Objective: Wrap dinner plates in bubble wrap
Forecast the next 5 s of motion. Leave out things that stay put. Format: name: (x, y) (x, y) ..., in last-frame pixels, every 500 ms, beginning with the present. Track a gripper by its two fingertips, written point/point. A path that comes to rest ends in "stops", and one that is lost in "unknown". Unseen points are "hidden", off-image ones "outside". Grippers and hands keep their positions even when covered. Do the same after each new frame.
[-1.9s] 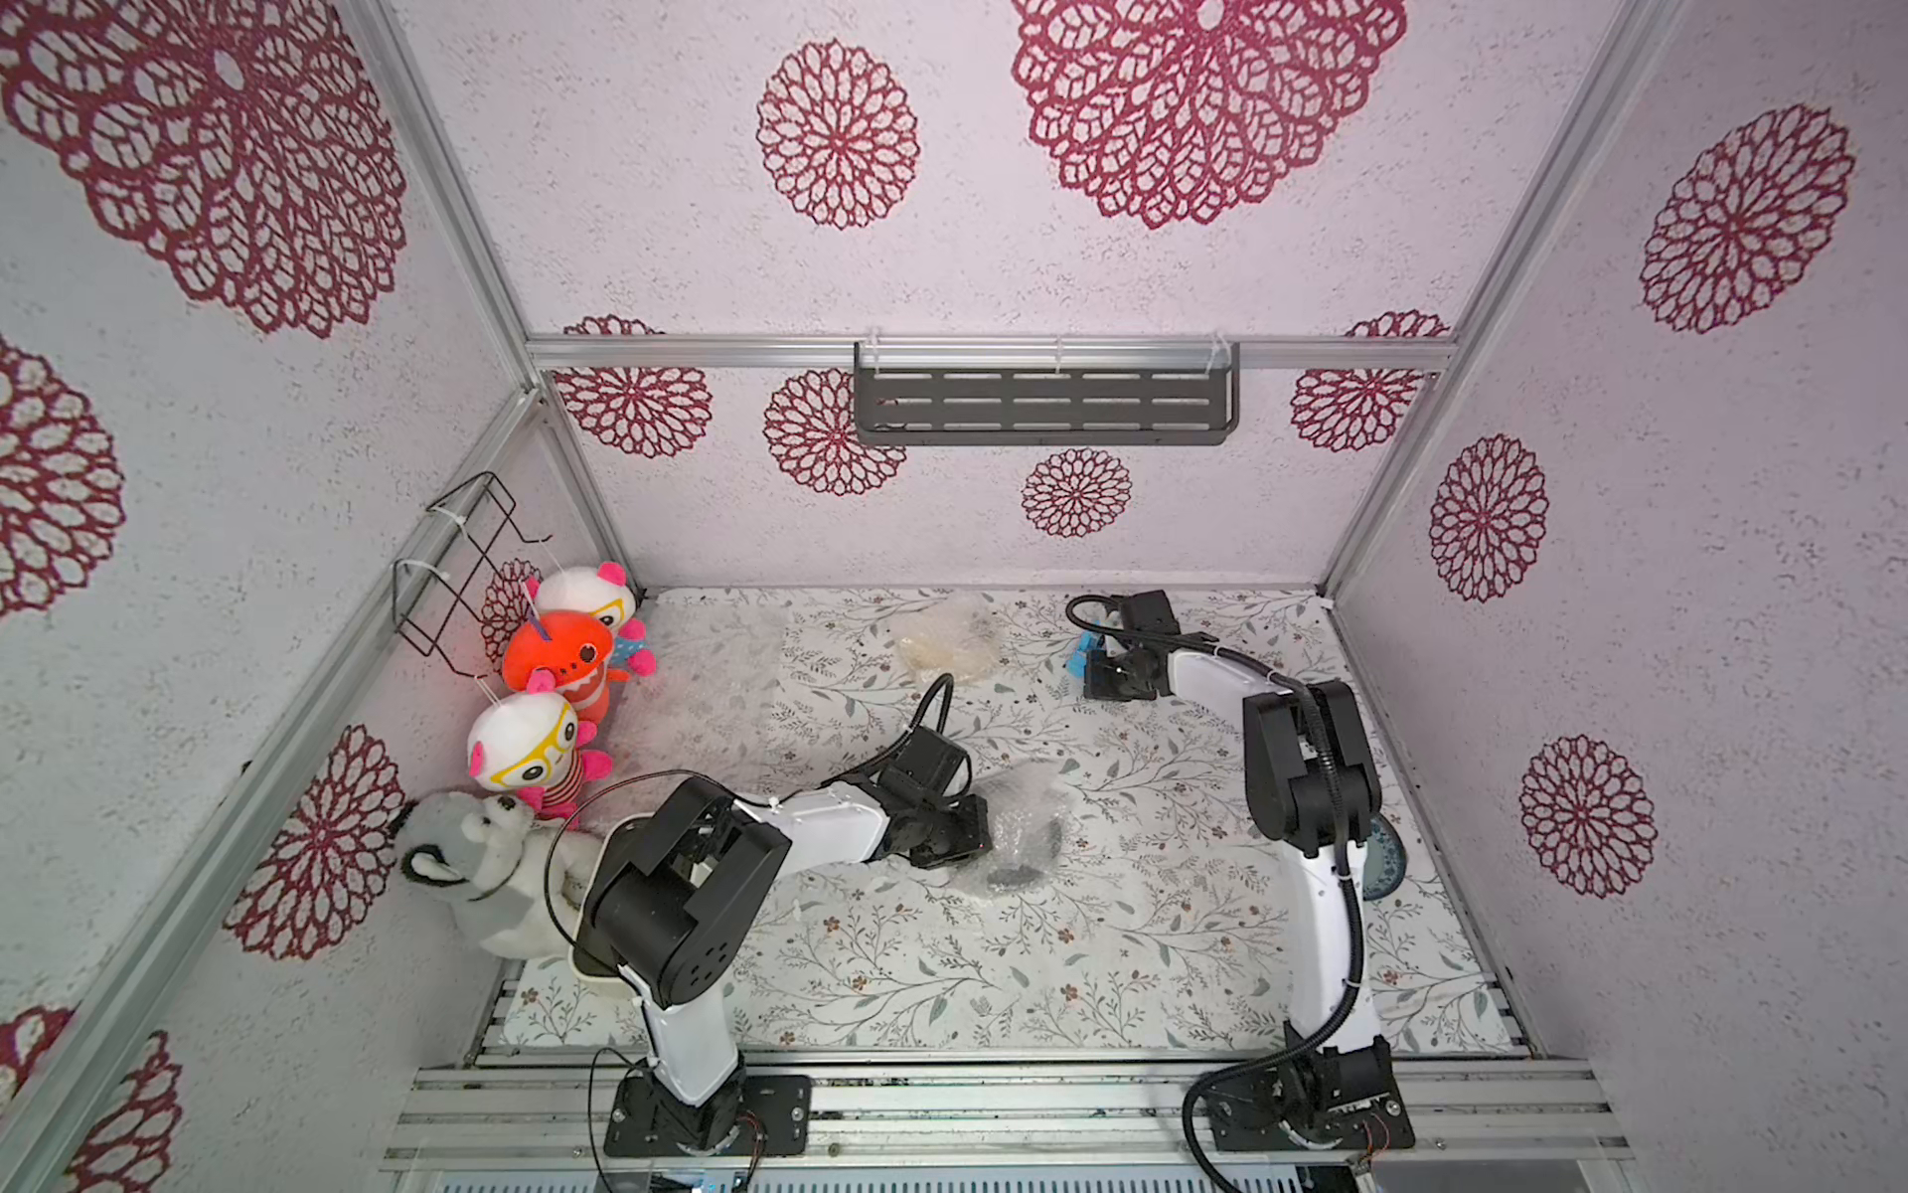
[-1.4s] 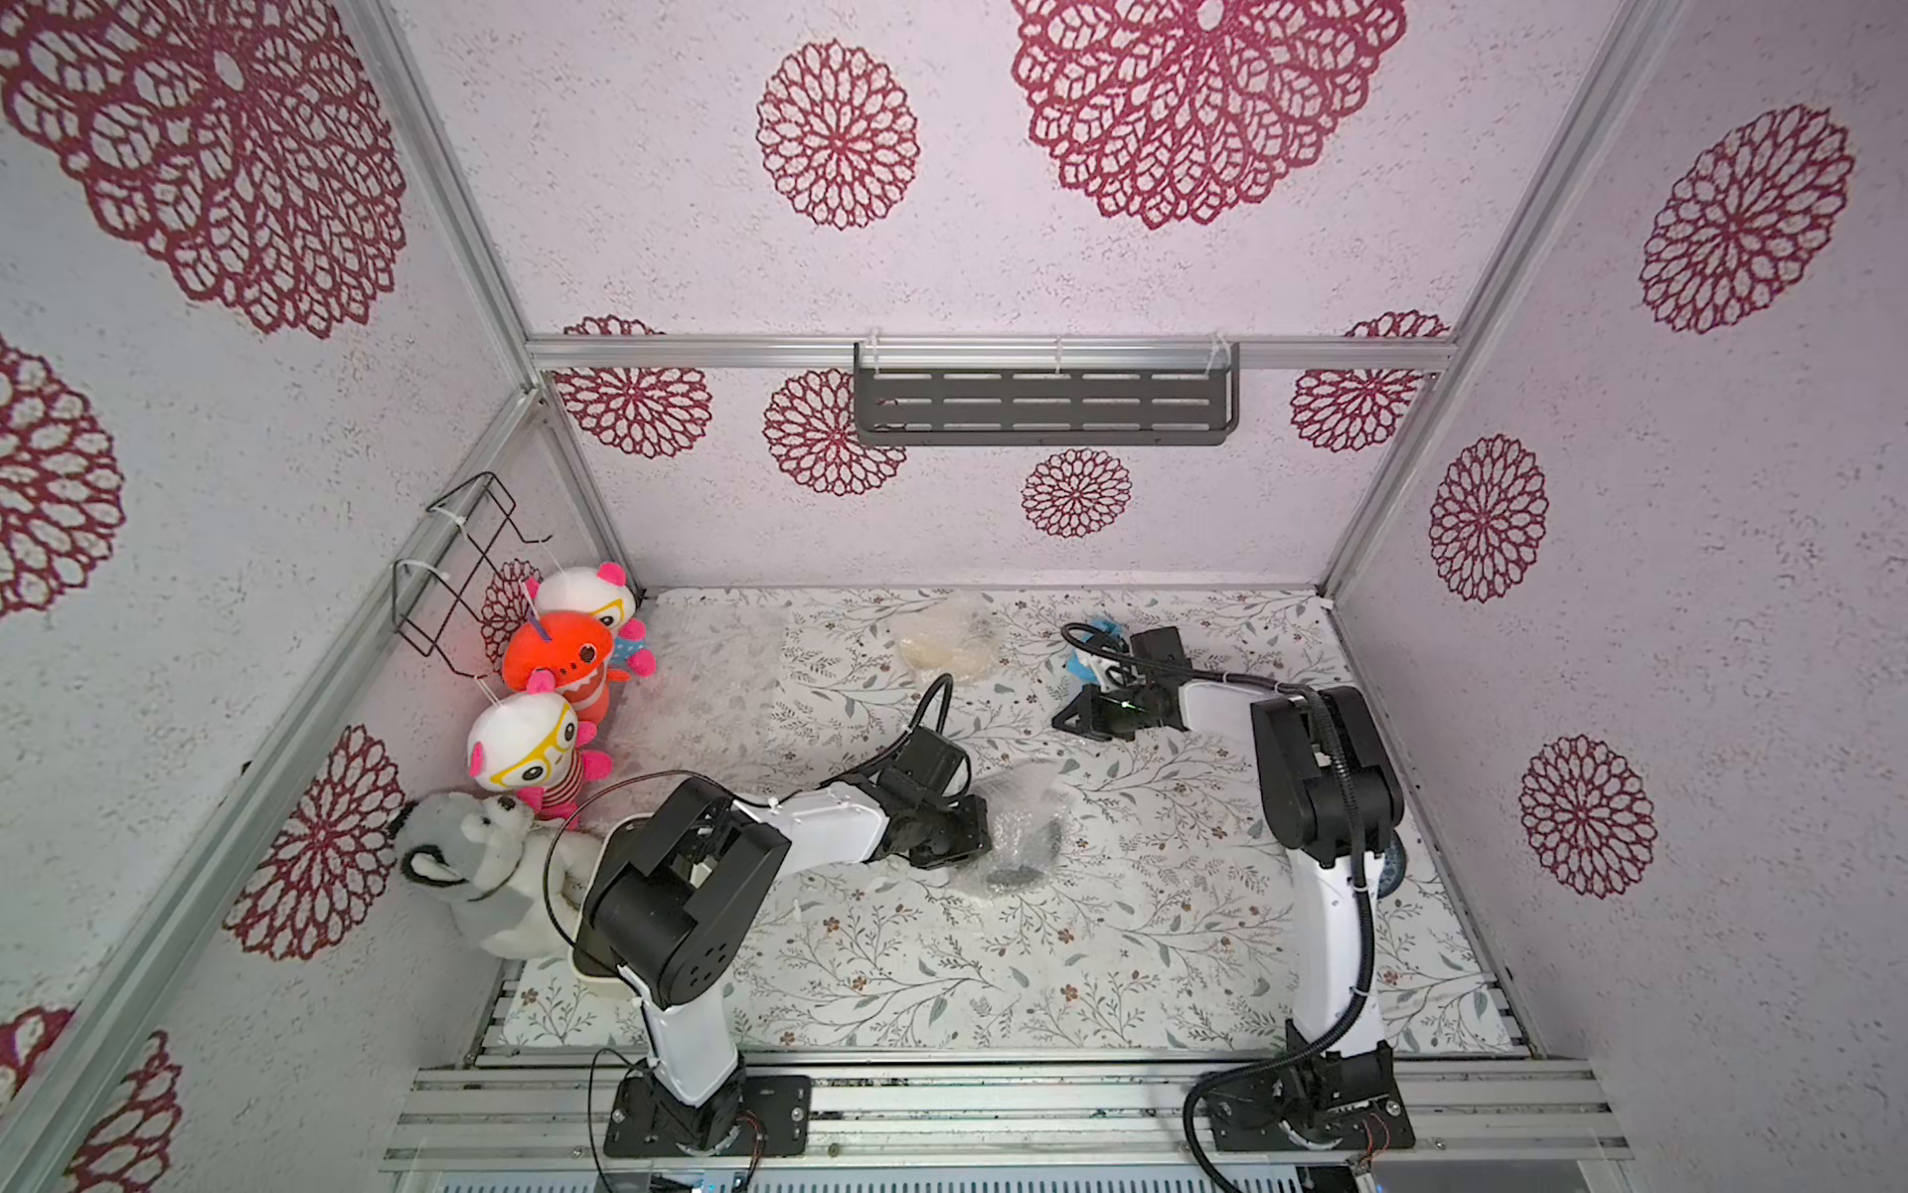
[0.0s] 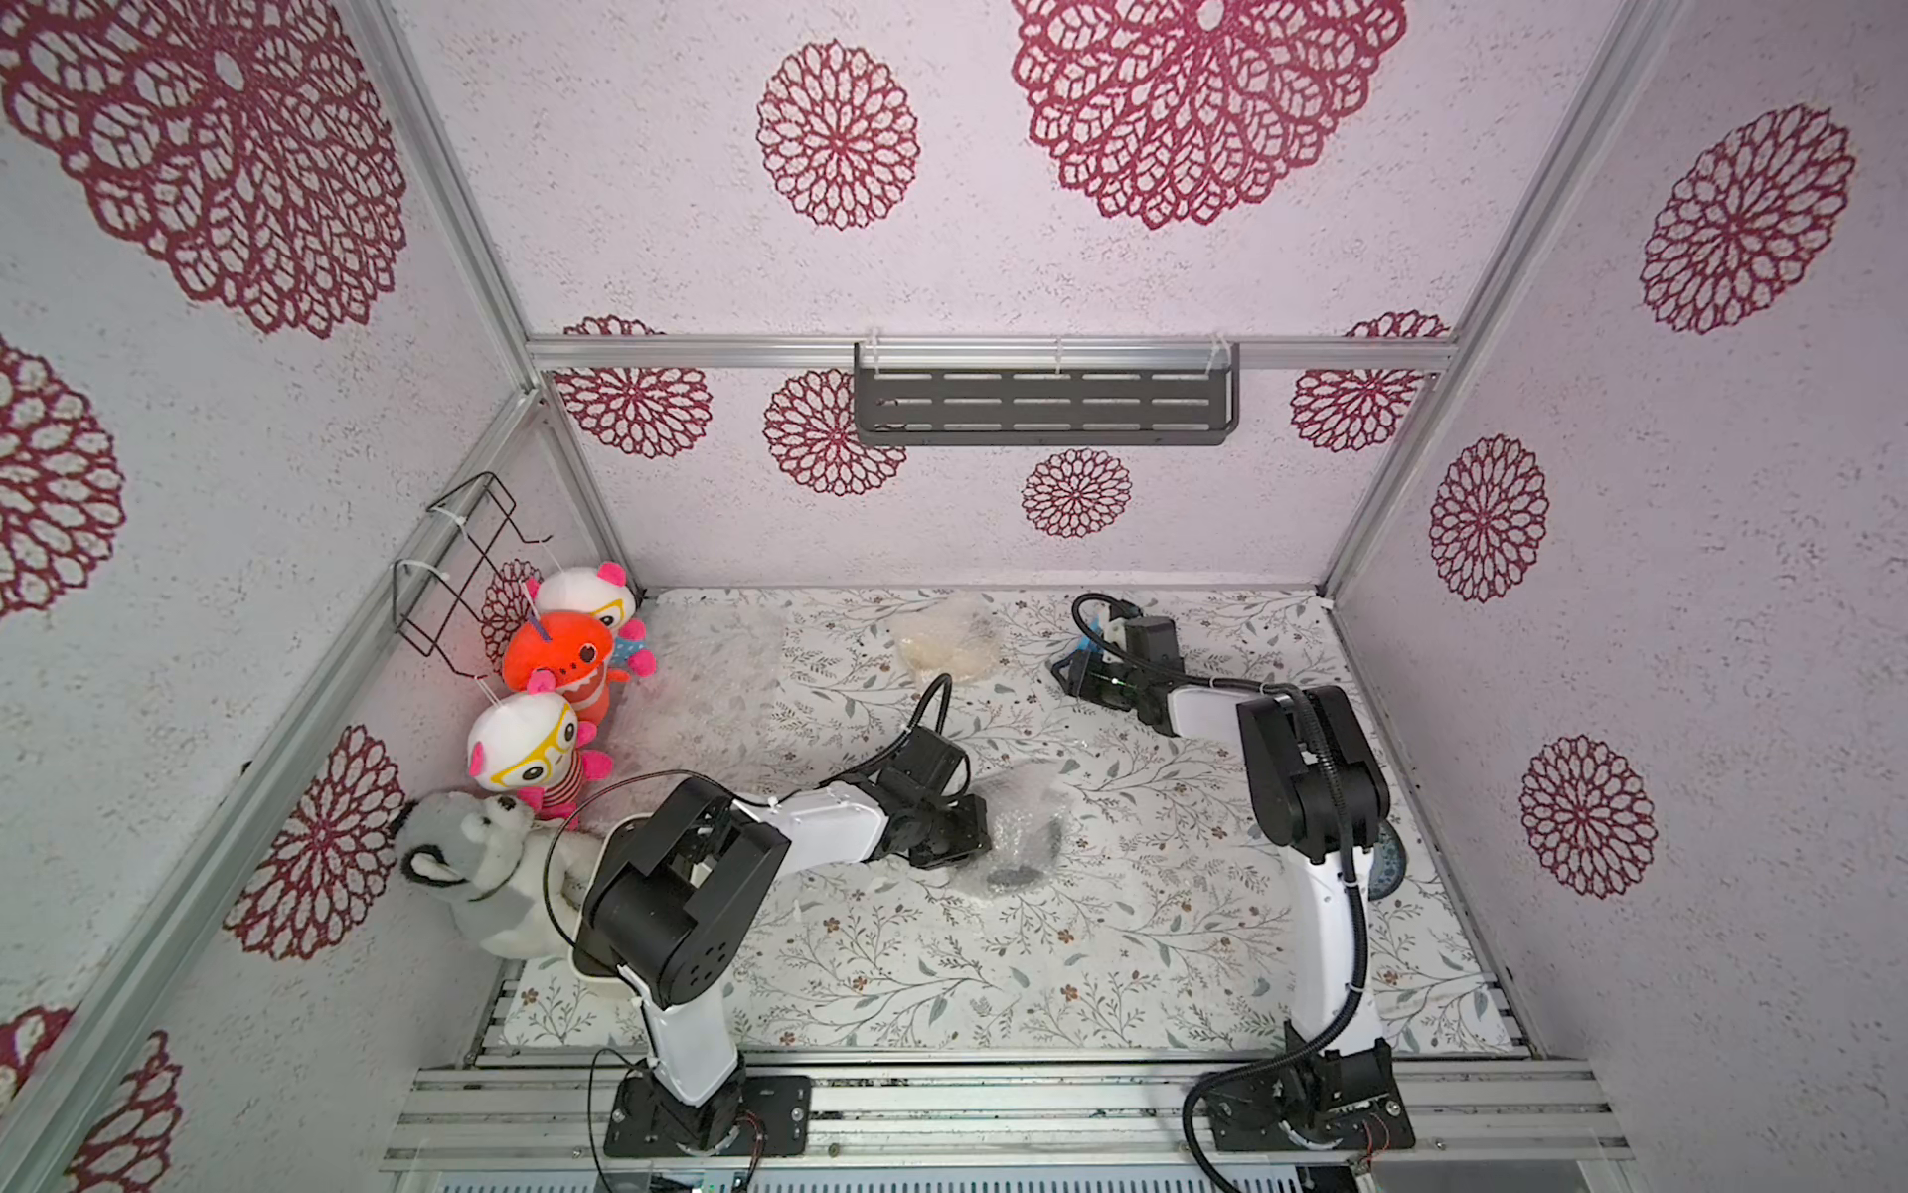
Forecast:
robot's left gripper: (985, 844)/(986, 844) (985, 844)/(986, 844) (985, 844)/(986, 844) (985, 844)/(985, 844) (985, 839)/(985, 839) (988, 841)/(988, 841) (989, 846)/(989, 846) (1040, 811)/(1043, 812) (1021, 852)/(1026, 852) (1045, 838)/(1046, 838) (1035, 831)/(1036, 830)
robot's right gripper: (1057, 665)/(1080, 673) (1064, 654)/(1076, 659) (1074, 665)/(1075, 666) (1086, 689)/(1087, 690) (1121, 710)/(1123, 709) (1029, 813)/(1031, 813) (995, 803)/(996, 802) (996, 801)/(997, 801) (989, 797)/(990, 797) (991, 797)/(992, 797) (1008, 729)/(1025, 728)

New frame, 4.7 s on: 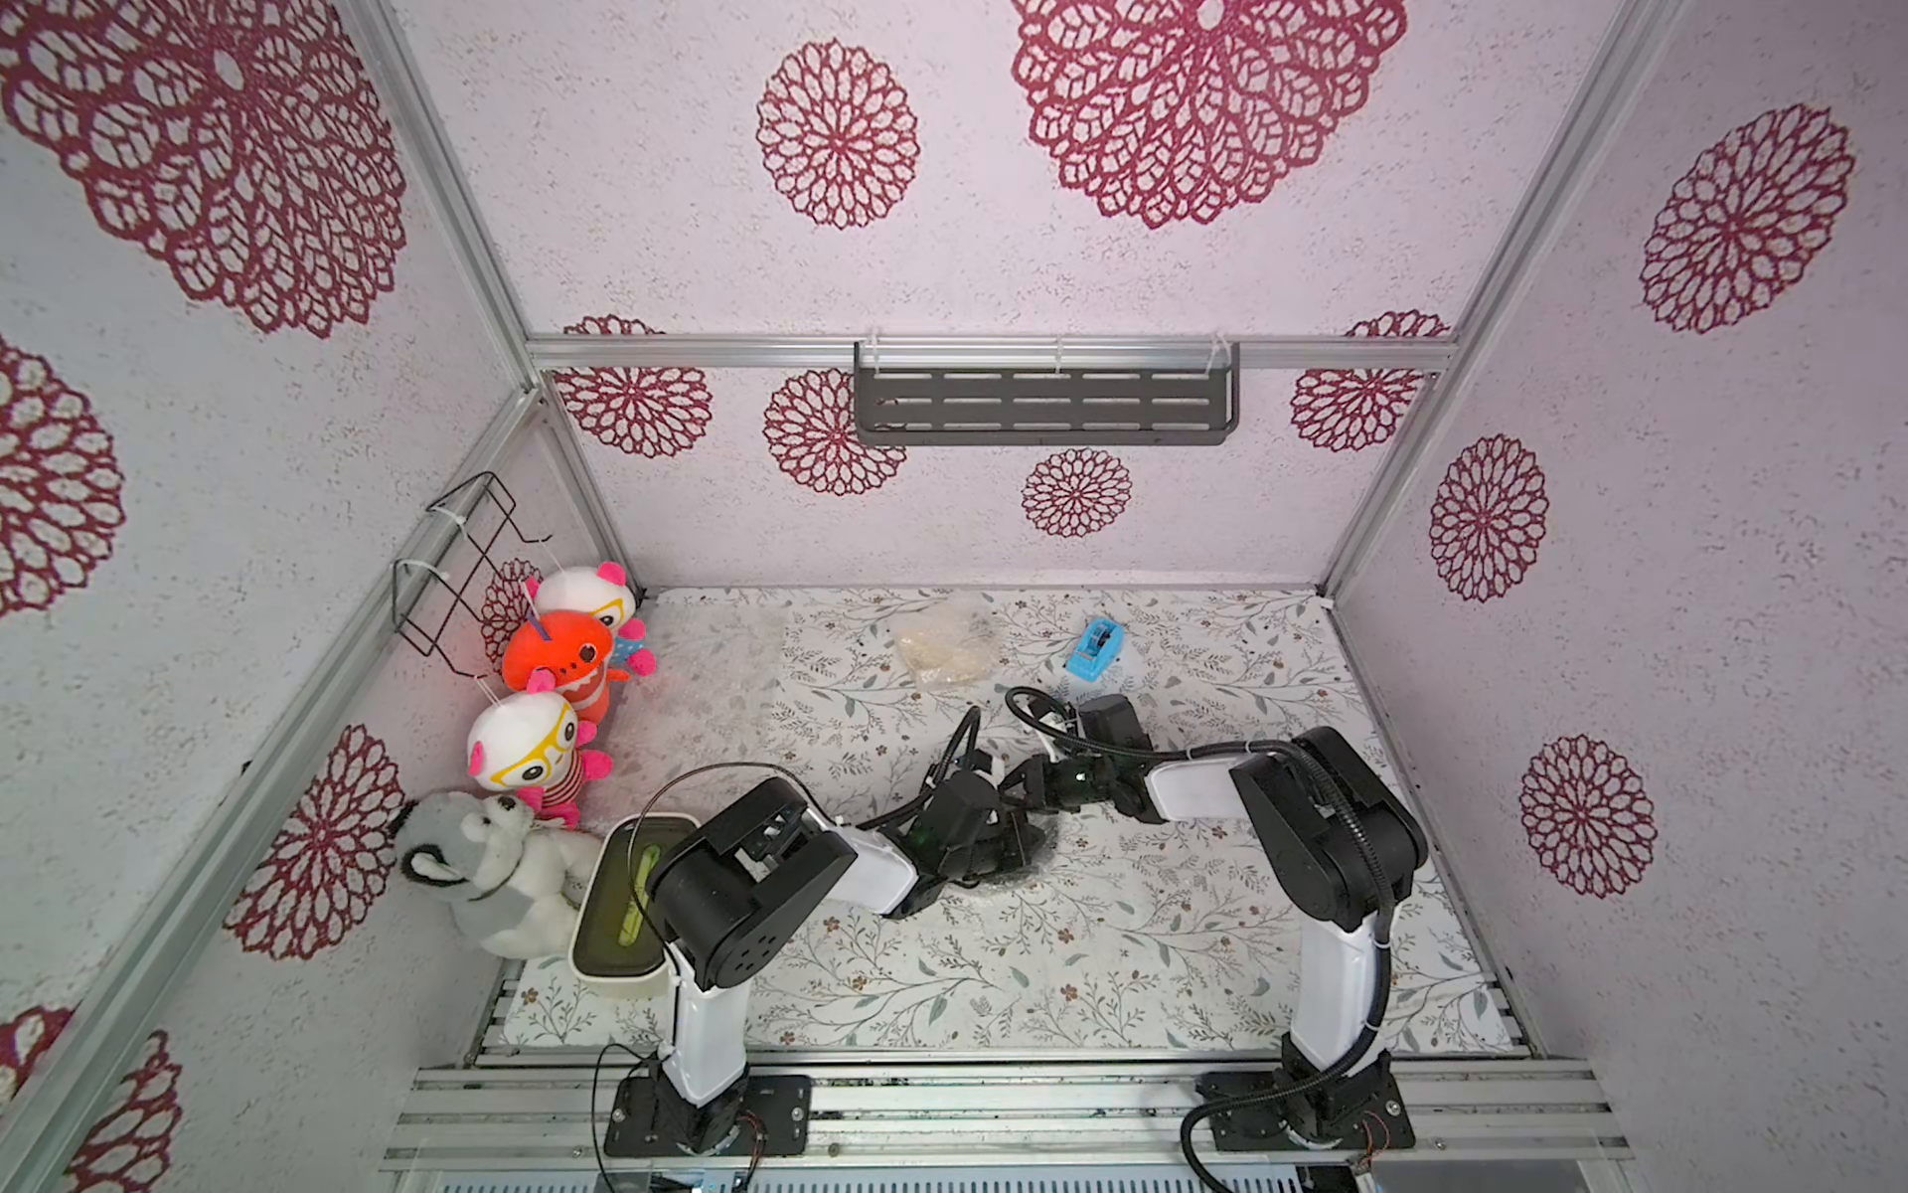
grey plate in bubble wrap: (1008, 826) (1002, 826) (999, 832) (999, 832) (999, 832) (996, 838) (970, 781) (958, 662) stops
cream plate in bubble wrap: (945, 641) (945, 641) (945, 641) (945, 641) (945, 641) (945, 641) (943, 636) (930, 602) stops
clear bubble wrap sheet: (698, 692) (698, 692) (698, 692) (698, 692) (698, 692) (698, 692) (698, 692) (698, 692) (719, 711) (875, 853) (976, 935)
robot's left gripper: (1038, 837)/(1038, 837) (1037, 830)/(1037, 830) (1052, 762)/(1066, 760) (1011, 809)/(1014, 808) (1014, 808)/(1017, 807) (1013, 813)/(1016, 811) (918, 750)/(944, 735) (729, 755)/(785, 711) (772, 743)/(817, 697) (1003, 754)/(1055, 715) (861, 780)/(920, 738)
robot's right gripper: (991, 792)/(994, 793) (1036, 716)/(1057, 714) (1084, 797)/(1103, 793) (1047, 886)/(1050, 886) (1070, 852)/(1094, 862) (1026, 841)/(1043, 862) (1011, 794)/(1014, 797) (996, 663)/(1009, 680) (1137, 651)/(1203, 681) (1120, 784)/(1184, 787) (1042, 848)/(1103, 859)

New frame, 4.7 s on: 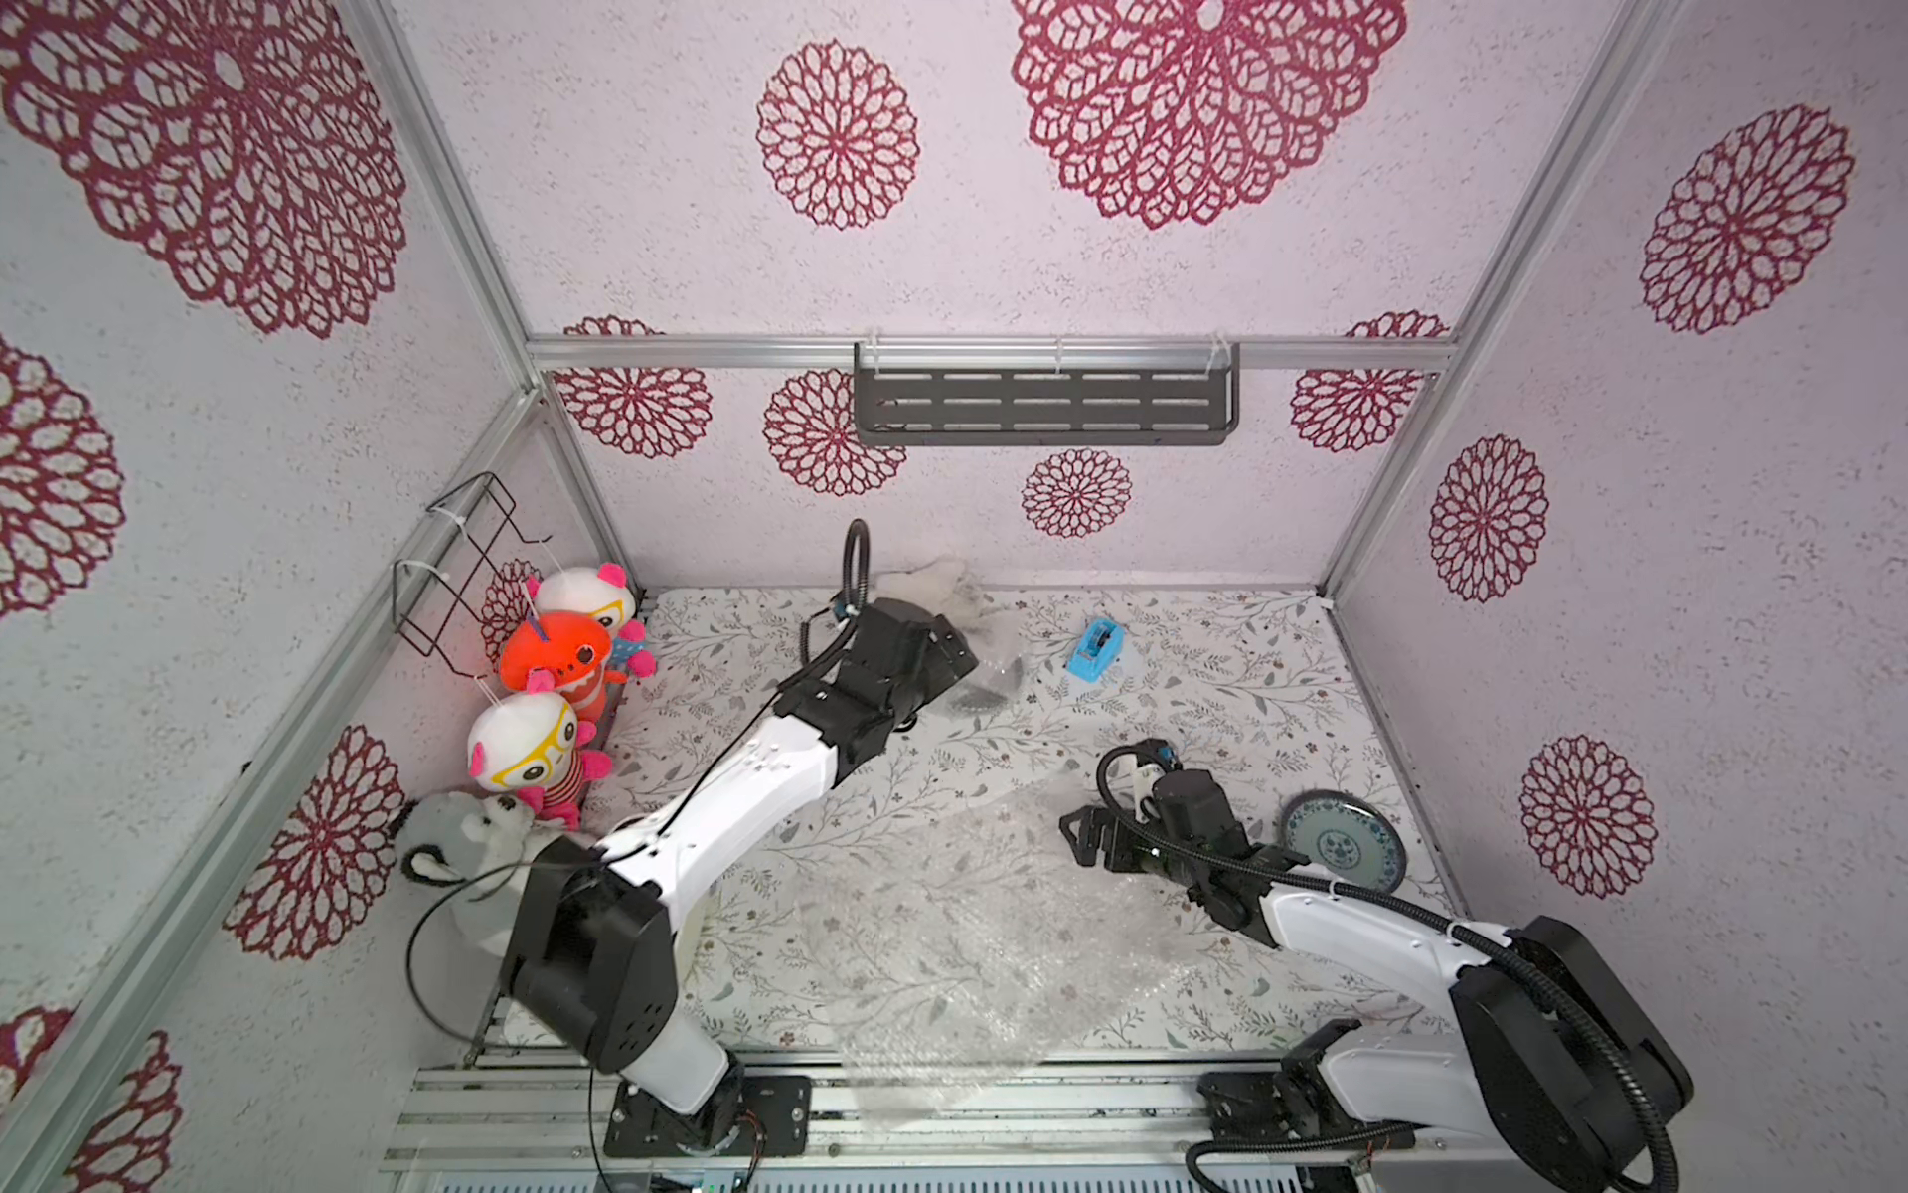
blue patterned plate: (1342, 844) (1342, 844) (1342, 844) (1342, 844) (1332, 830) (1233, 803) (1059, 798) (1033, 821) (1007, 844) (993, 856) (993, 856)
clear bubble wrap sheet: (948, 919) (999, 937) (1031, 901) (1011, 861) (1008, 856) (1008, 856) (1009, 856) (1017, 859) (1025, 861) (1034, 867) (1048, 881)
robot's left gripper: (905, 684)/(962, 640) (890, 847)/(957, 814) (899, 878)/(966, 850) (879, 794)/(944, 775) (817, 810)/(887, 779) (759, 864)/(829, 820) (817, 961)/(864, 926) (868, 936)/(874, 932) (877, 928)/(878, 927) (907, 867)/(908, 867) (953, 810)/(954, 810)
robot's right gripper: (1063, 823)/(1123, 827) (1056, 830)/(1092, 836) (1137, 797)/(1192, 826) (1370, 829)/(1420, 901) (1366, 854)/(1379, 873) (1339, 801)/(1342, 803) (1093, 814)/(1094, 815) (1051, 834)/(1053, 835) (1036, 847)/(1050, 850) (1043, 808)/(1089, 808) (999, 856)/(1031, 833)

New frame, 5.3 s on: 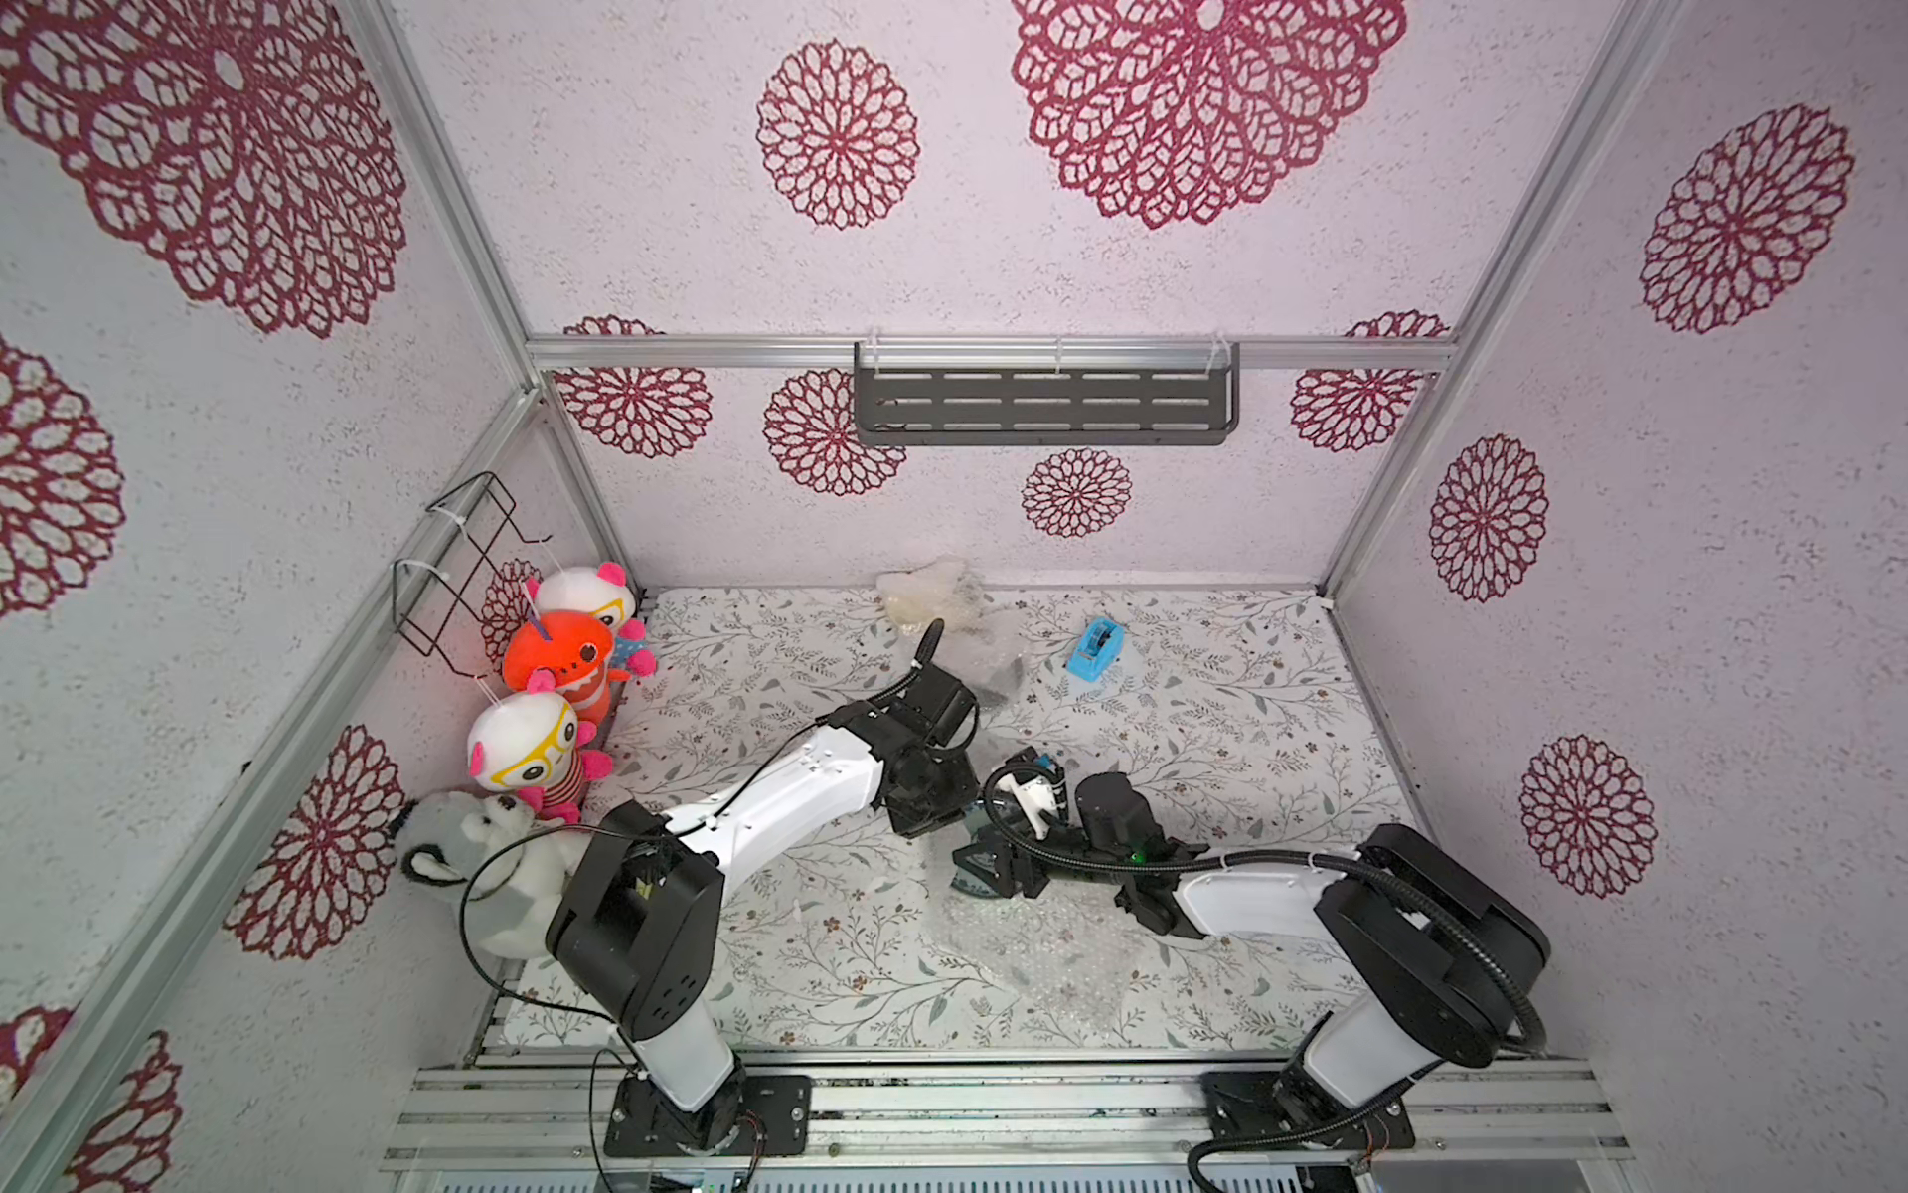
blue patterned plate: (993, 856) (1007, 850) (1020, 841) (1020, 841) (1020, 841) (1020, 841) (1020, 836) (1016, 829) stops
clear bubble wrap sheet: (1055, 889) (1071, 879) (1082, 874) (1082, 868) (1082, 862) (1082, 862) (1071, 829) (1061, 811) (1058, 807) stops
robot's left gripper: (961, 815)/(962, 815) (939, 819)/(981, 802) (983, 819)/(1005, 815) (1017, 827)/(1035, 823) (1020, 828)/(1021, 828) (1018, 829)/(1019, 829) (1014, 833)/(1021, 832) (1004, 840)/(1029, 837) (1011, 844)/(1034, 842) (1013, 855)/(1020, 855) (1010, 849)/(1011, 849)
robot's right gripper: (956, 855)/(980, 834) (995, 836)/(996, 836) (1023, 844)/(1025, 845) (1026, 830)/(1055, 819) (1031, 971)/(1035, 926) (1024, 930)/(1024, 927) (1038, 858)/(1039, 856) (1042, 851)/(1043, 849) (1038, 850)/(1039, 848) (1035, 841)/(1035, 838) (1121, 774)/(1140, 760)

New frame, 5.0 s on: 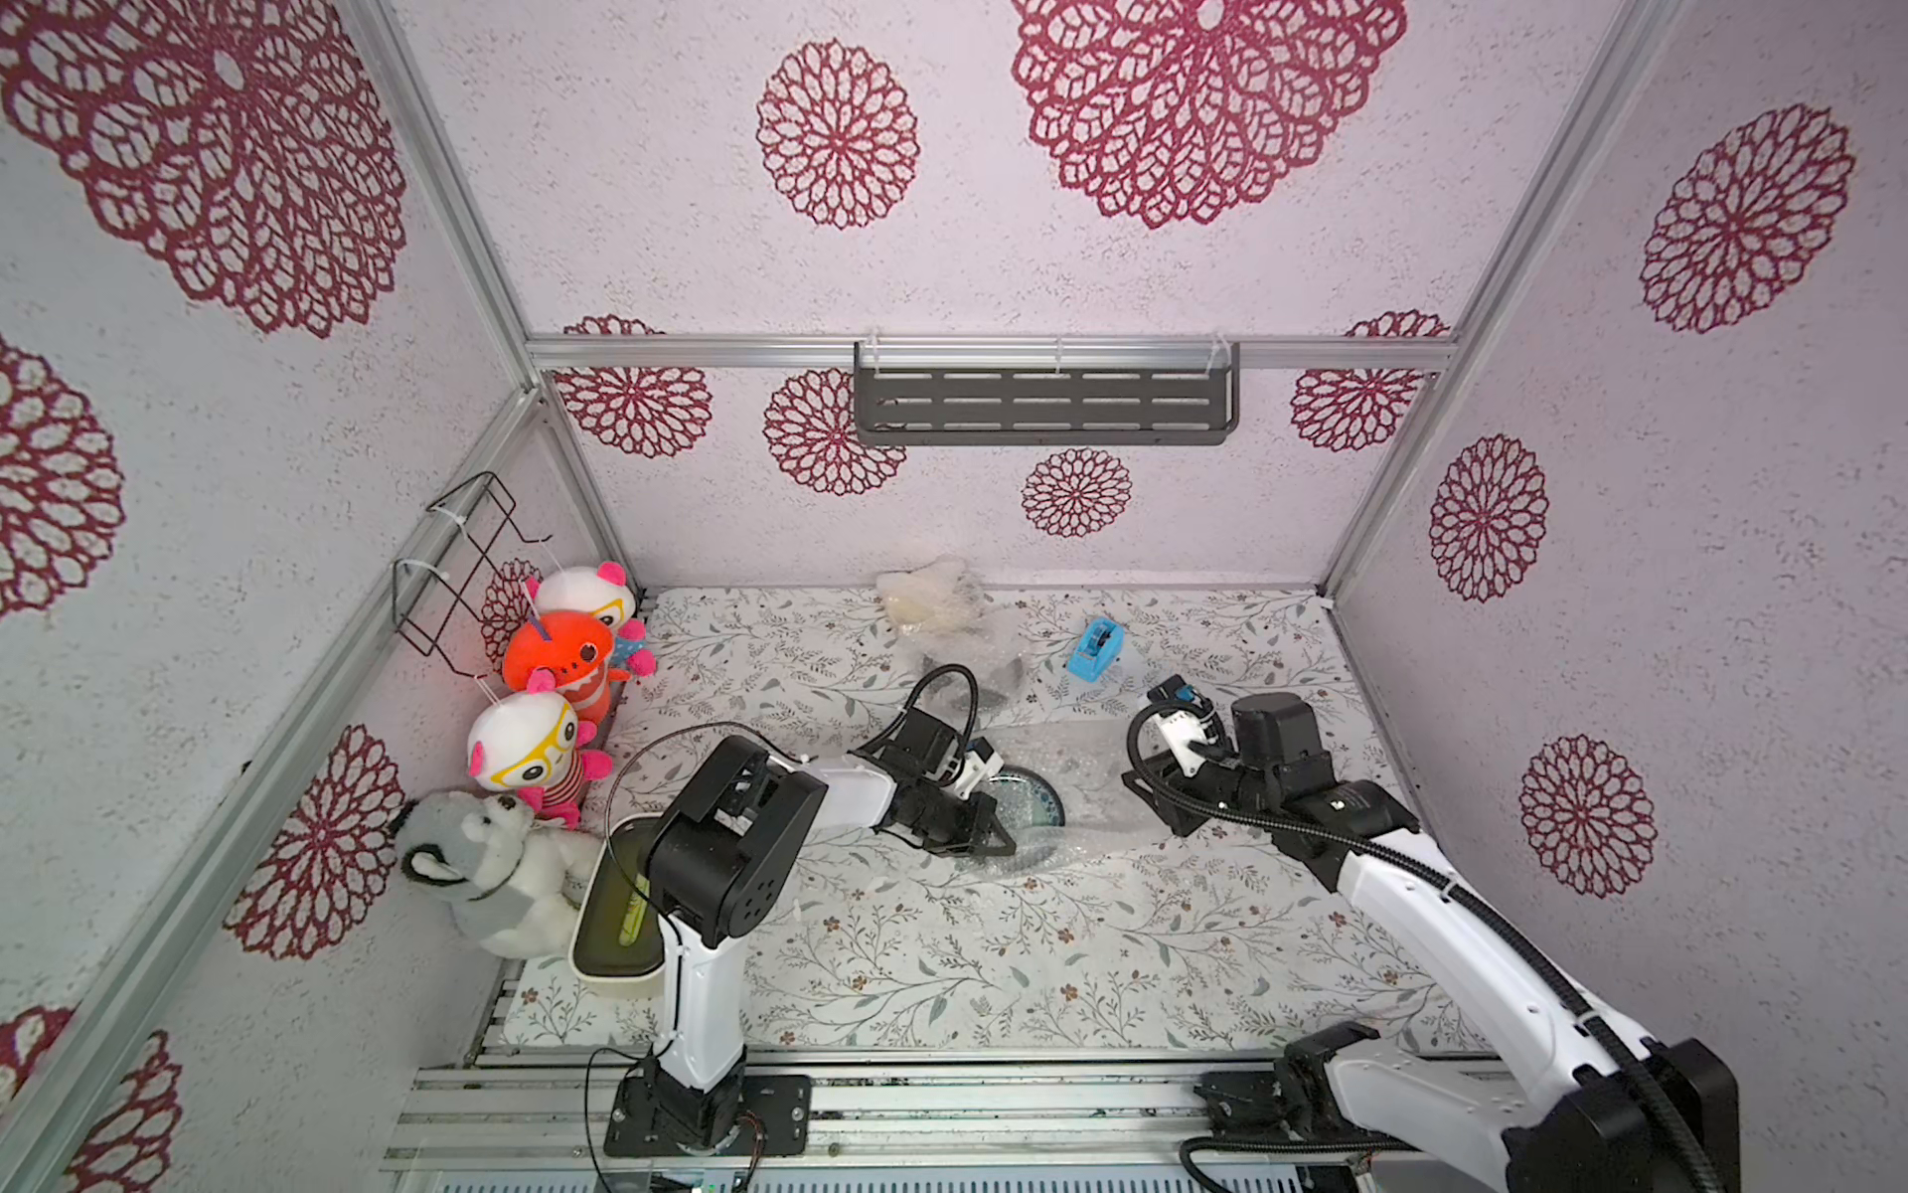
blue patterned plate: (1008, 817) (1008, 817) (1005, 815) (1003, 812) (996, 808) (983, 803) (966, 799) (972, 804) (981, 812) stops
clear bubble wrap sheet: (1052, 796) (1052, 796) (1049, 794) (1045, 791) (1015, 781) (985, 783) (966, 796) (972, 798) stops
robot's left gripper: (1010, 849)/(1011, 849) (1008, 850)/(1009, 849) (1009, 848)/(1010, 847) (1006, 844)/(1008, 843) (1005, 840)/(1006, 839) (998, 833)/(1000, 832) (963, 825)/(987, 814) (986, 809)/(1002, 806) (972, 831)/(973, 830) stops
robot's right gripper: (1122, 783)/(1140, 771) (1080, 856)/(1086, 852) (1126, 807)/(1128, 808) (1178, 816)/(1203, 835) (1129, 778)/(1131, 779) (988, 815)/(989, 815) (994, 843)/(995, 843) (984, 837)/(986, 837) (1027, 761)/(1054, 755) (991, 758)/(997, 751) (1010, 763)/(1011, 761)

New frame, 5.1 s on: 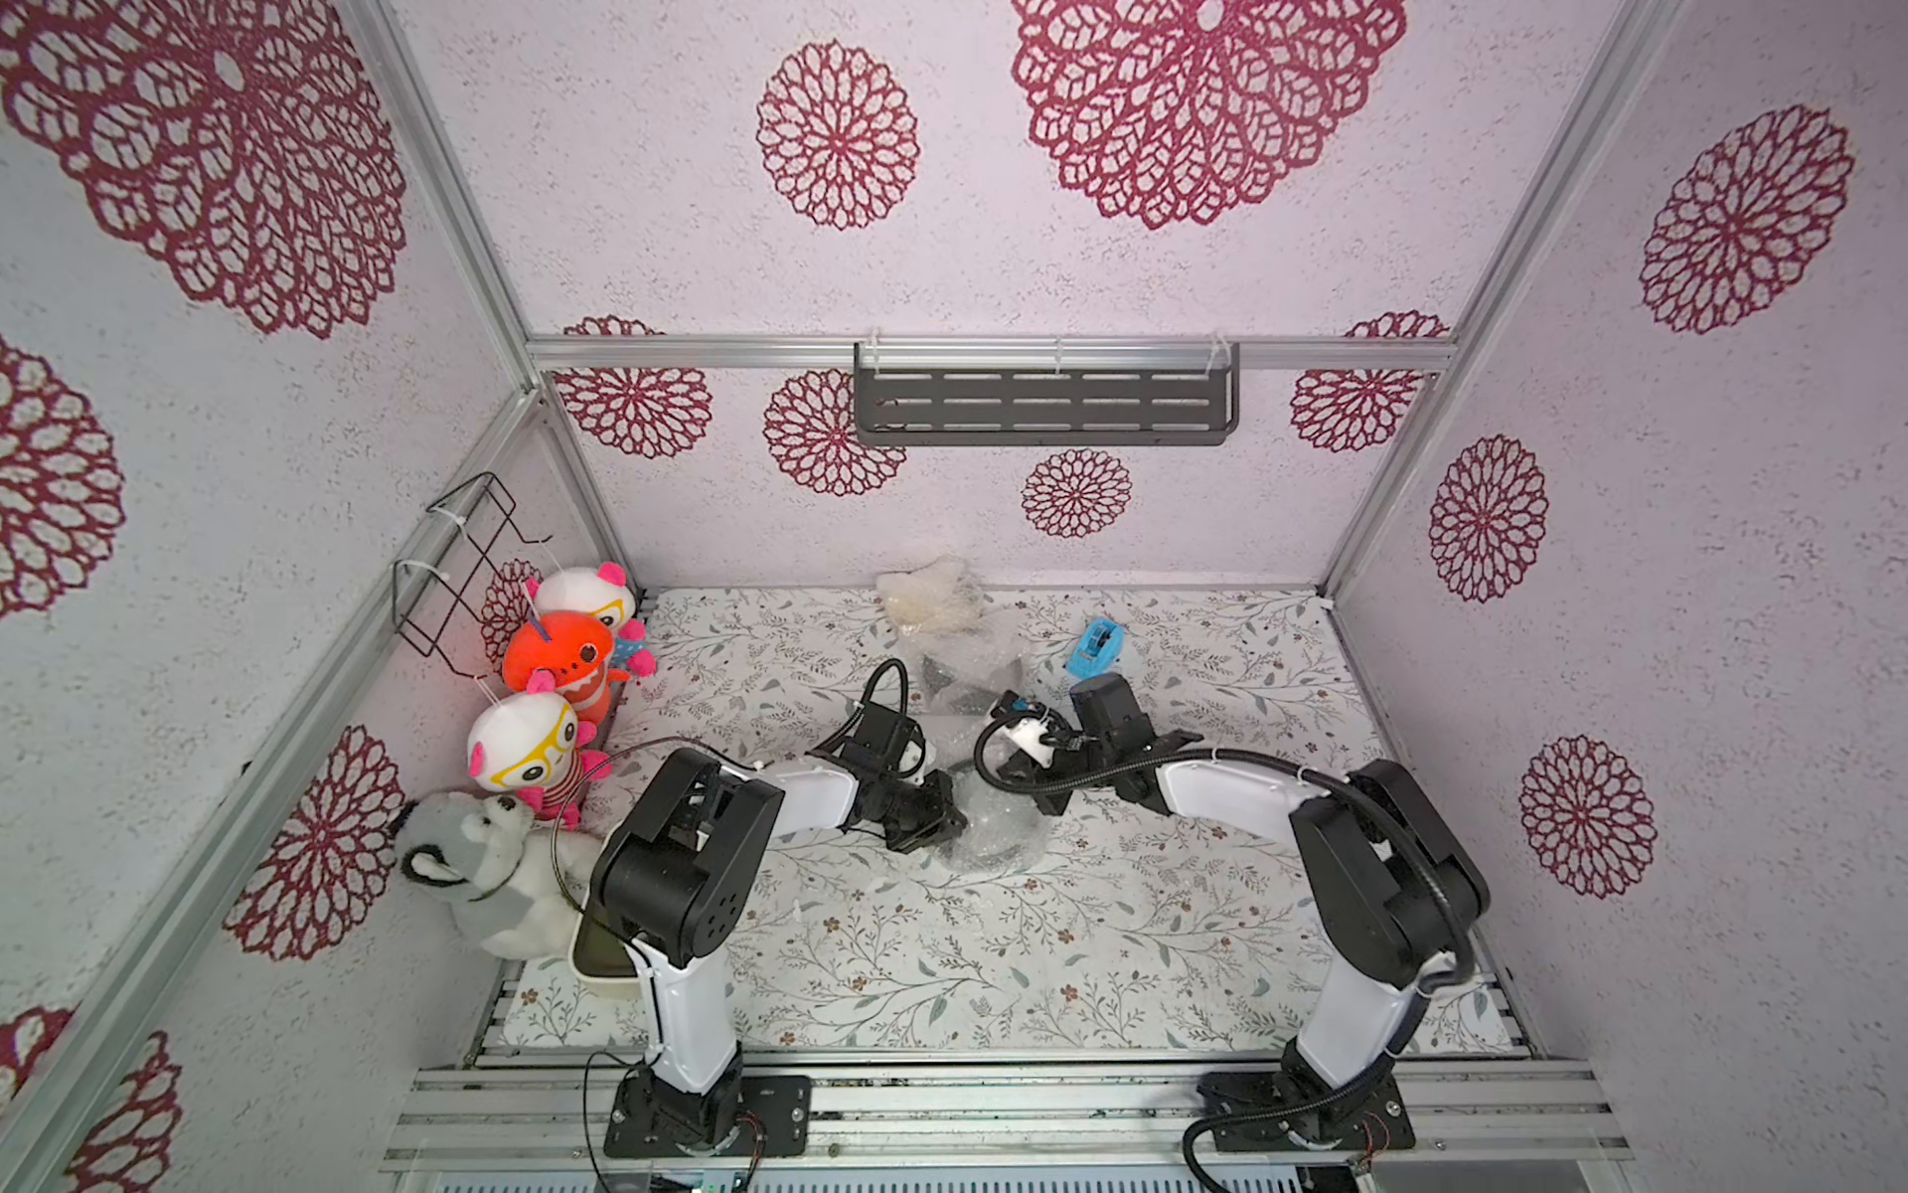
blue patterned plate: (987, 817) (981, 826) (972, 832) (978, 839) (976, 840) (969, 838) (969, 838) (970, 839) (983, 847) (1000, 856) (1002, 856)
clear bubble wrap sheet: (984, 793) (975, 799) (969, 811) (975, 818) (973, 820) (966, 817) (966, 817) (968, 824) (983, 843) (1000, 856) (1002, 856)
robot's left gripper: (965, 829)/(966, 828) (967, 833)/(969, 832) (1009, 746)/(1016, 742) (976, 837)/(977, 836) (978, 833)/(979, 833) (916, 803)/(960, 781) (887, 750)/(929, 743) (925, 741)/(925, 741) (1001, 846)/(1002, 846) (1019, 857)/(1019, 858) (1020, 856)/(1020, 856)
robot's right gripper: (999, 774)/(1000, 772) (1006, 843)/(1006, 840) (999, 842)/(998, 840) (1012, 837)/(1015, 808) (990, 797)/(1002, 792) (991, 834)/(993, 834) (990, 835)/(992, 835) (989, 835)/(991, 835) (994, 837)/(996, 838) (1018, 810)/(1034, 818) (994, 805)/(1012, 814)

